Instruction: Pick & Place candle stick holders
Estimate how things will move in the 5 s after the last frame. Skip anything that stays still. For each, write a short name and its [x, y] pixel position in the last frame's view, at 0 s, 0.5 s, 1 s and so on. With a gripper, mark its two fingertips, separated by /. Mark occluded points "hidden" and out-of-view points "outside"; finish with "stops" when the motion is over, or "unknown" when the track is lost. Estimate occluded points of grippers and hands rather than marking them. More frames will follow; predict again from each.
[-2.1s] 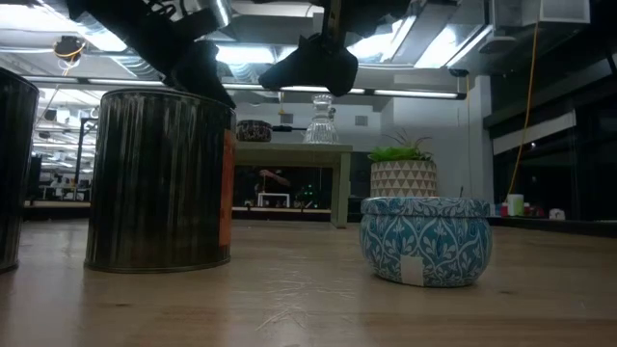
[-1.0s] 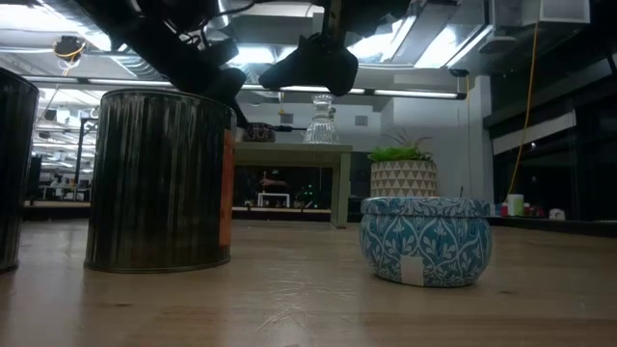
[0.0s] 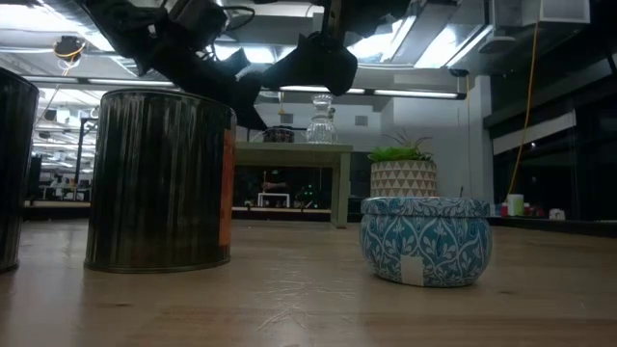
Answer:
robot's left gripper: [263, 125]/[264, 125] [280, 128]/[280, 128] [277, 125]/[277, 125] [274, 120]/[274, 120] [287, 121]/[287, 121] [270, 128]/[270, 128] [273, 106]/[273, 106] [247, 39]/[247, 38] outside outside outside
robot's right gripper: outside/[265, 72] outside/[266, 72] outside/[266, 73] outside/[266, 72] outside/[266, 73] outside/[266, 76] outside/[273, 79] outside/[280, 69] outside/[280, 69] outside/[352, 68] outside/[479, 72]

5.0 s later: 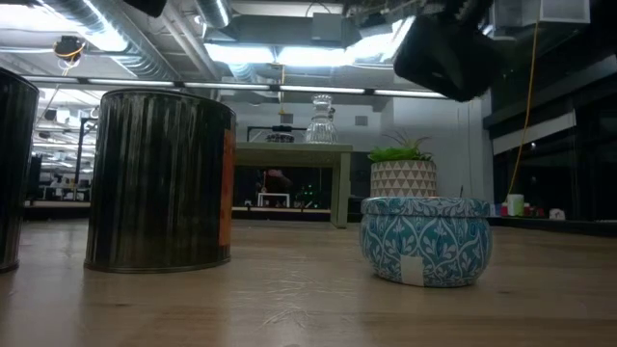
blue floral candle tin: [425, 241] [425, 241] [425, 241] [425, 241] [420, 240] [408, 239] [396, 237] [375, 181] [305, 77] [271, 41] [258, 18]
robot's left gripper: outside outside outside outside outside outside outside outside [205, 8]/[187, 3] [242, 8]/[216, 34] outside/[239, 31]
robot's right gripper: outside/[479, 72] outside/[452, 124] [483, 0]/[452, 127] [469, 51]/[415, 131] [467, 179]/[397, 195] [480, 229]/[396, 219] [439, 234]/[387, 222] [406, 173]/[379, 180] [315, 62]/[312, 95] [271, 16]/[276, 62] outside/[262, 39]

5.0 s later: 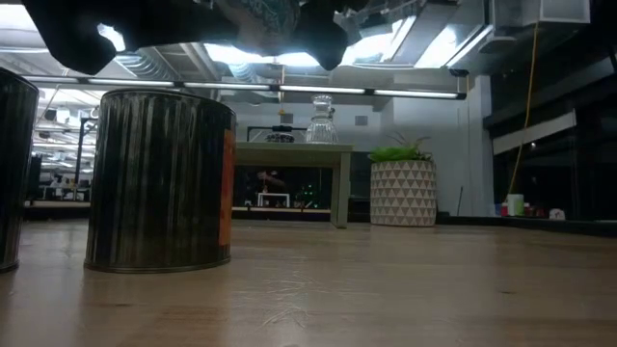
blue floral candle tin: [258, 18] [255, 18] [247, 24] [241, 51] [250, 90] [257, 112] [260, 120] [262, 124] [264, 127] [265, 130] [266, 132]
robot's left gripper: outside/[239, 31] [255, 1]/[239, 24] [243, 20]/[233, 38] [238, 35]/[235, 55] [246, 81]/[244, 98] [251, 103]/[250, 118] [257, 116]/[256, 132] [258, 113]/[260, 135] [261, 111]/[268, 130] [265, 114]/[275, 131] [263, 92]/[268, 106]
robot's right gripper: outside/[262, 39] outside/[263, 40] outside/[267, 55] outside/[276, 60] outside/[276, 58] outside/[276, 57] outside/[275, 57] outside/[274, 56] outside/[275, 56] outside/[276, 58] outside/[286, 65]

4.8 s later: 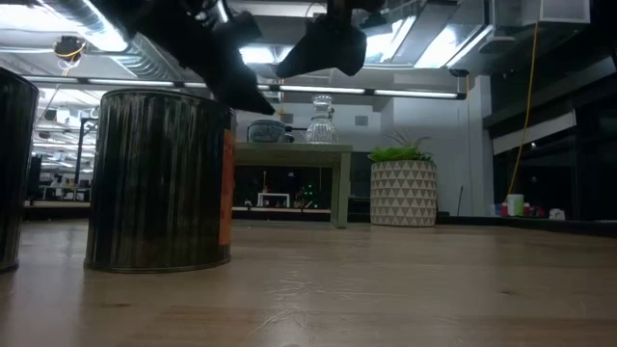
blue floral candle tin: [266, 132] [266, 132] [269, 133] [276, 136] stops
robot's left gripper: [263, 95]/[272, 110] [254, 112]/[256, 116] [259, 135]/[259, 135] [265, 133]/[265, 133] [270, 118]/[270, 118] [210, 59]/[210, 58] [74, 79]/[34, 52] outside outside outside outside

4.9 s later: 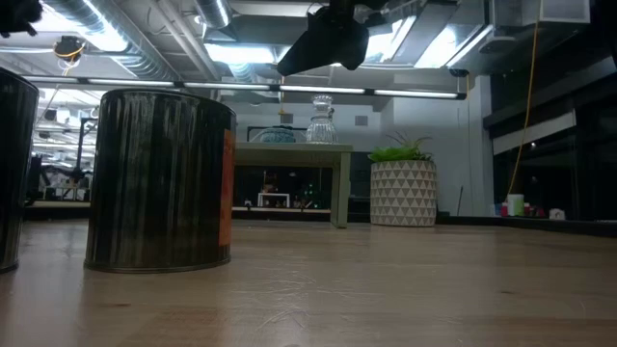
dark metal can: [12, 169] [23, 169] [37, 167] [42, 166] [18, 162] hidden hidden hidden hidden hidden hidden
robot's left gripper: outside outside outside [12, 111]/outside [1, 148]/outside outside outside outside outside outside outside

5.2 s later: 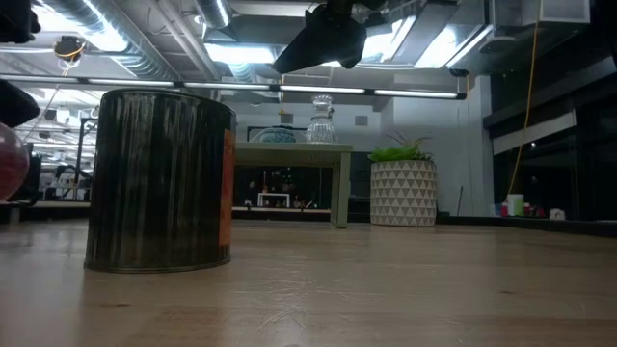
red patterned candle tin: [6, 162] [78, 98] [157, 87] [224, 85] [242, 118] [244, 127] [247, 133] [247, 133] [247, 133] [254, 131] [255, 132]
robot's left gripper: outside [67, 121]/[48, 103] [166, 73]/[173, 51] [214, 89]/[224, 73] [233, 127]/[244, 111] [230, 129]/[244, 112] [230, 117]/[244, 100] [201, 111]/[207, 109] [219, 131]/[220, 131] [237, 121]/[237, 121] [247, 119]/[247, 119]

